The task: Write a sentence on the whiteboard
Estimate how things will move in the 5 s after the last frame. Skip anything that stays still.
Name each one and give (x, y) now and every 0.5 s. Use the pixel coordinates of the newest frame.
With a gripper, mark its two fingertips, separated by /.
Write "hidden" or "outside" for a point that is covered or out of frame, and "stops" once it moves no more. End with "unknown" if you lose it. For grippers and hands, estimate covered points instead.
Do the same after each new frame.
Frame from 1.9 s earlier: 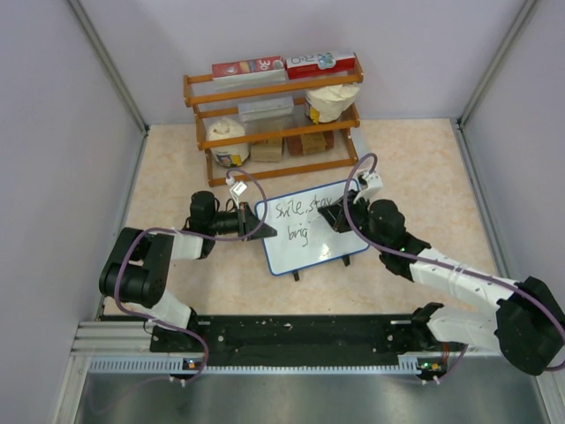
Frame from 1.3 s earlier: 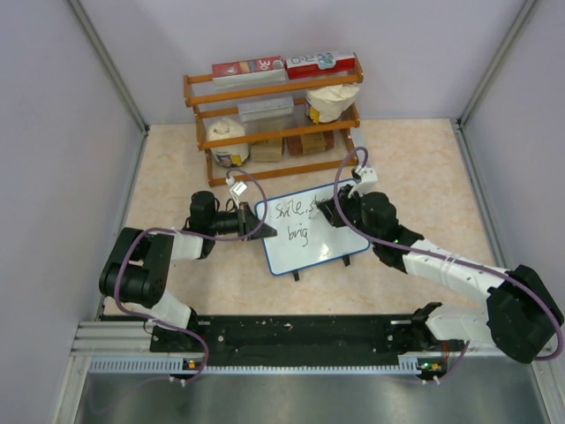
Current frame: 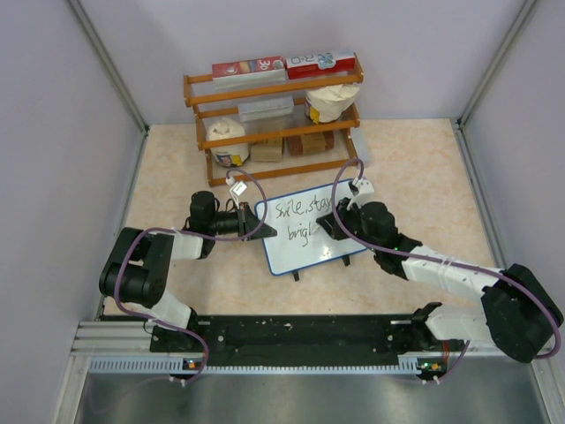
white marker with black cap: (326, 222) (326, 222) (326, 219) (327, 217) (328, 215) (330, 216) (331, 220) (334, 216) (331, 212) stops
robot's right gripper: (319, 218)/(320, 218) (320, 218)/(321, 218) (320, 217)/(321, 217) (321, 211)/(322, 211) (323, 211)/(324, 211) (325, 213)/(326, 213) (326, 217)/(327, 217) (329, 212)/(330, 212) stops

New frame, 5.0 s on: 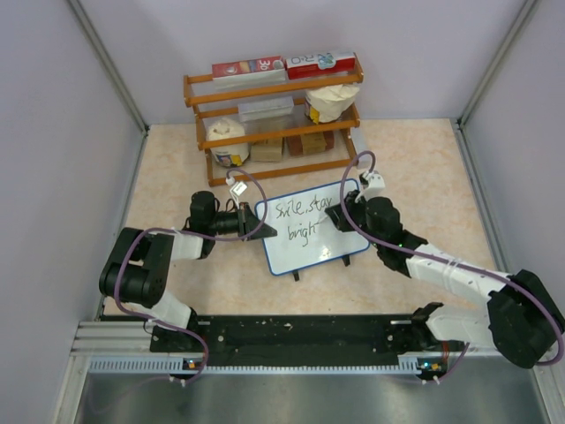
white marker with black cap: (333, 211) (337, 209) (334, 208) (333, 210) (334, 215) (337, 219) (342, 217) (348, 214) stops
robot's left gripper: (276, 232)/(276, 232) (276, 232)/(276, 232) (276, 232)/(276, 232) (276, 232)/(276, 232) (276, 232)/(276, 232) (276, 232)/(276, 232) (276, 232)/(276, 232) (276, 232)/(276, 232) (276, 232)/(276, 232) (273, 233)/(276, 234) (263, 230)/(274, 234)
robot's right gripper: (328, 208)/(330, 208) (333, 206)/(334, 206) (329, 205)/(330, 205) (328, 207)/(329, 207) (328, 213)/(329, 213) (331, 218)/(332, 218) (335, 215)/(337, 215) (345, 208)/(346, 208) (344, 211)/(345, 211) stops

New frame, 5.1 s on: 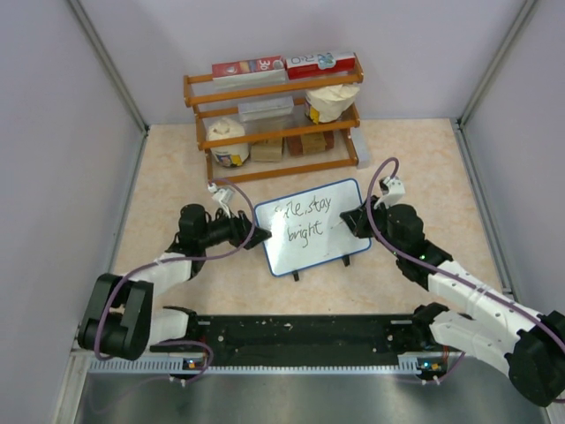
white marker with black cap: (349, 216) (347, 219) (346, 222) (348, 246) (352, 268) (356, 277) (355, 279) (354, 283) stops
robot's left gripper: (257, 228)/(270, 233) (246, 224)/(264, 229) (245, 224)/(263, 229) stops
robot's right gripper: (344, 213)/(345, 213) (343, 214)/(344, 214) (340, 218)/(341, 218) (343, 241)/(344, 241) (346, 267)/(347, 267) (350, 277)/(351, 277) (348, 276)/(355, 281) (346, 272)/(359, 281) (344, 269)/(362, 279) (345, 267)/(363, 277) (346, 259)/(366, 266)

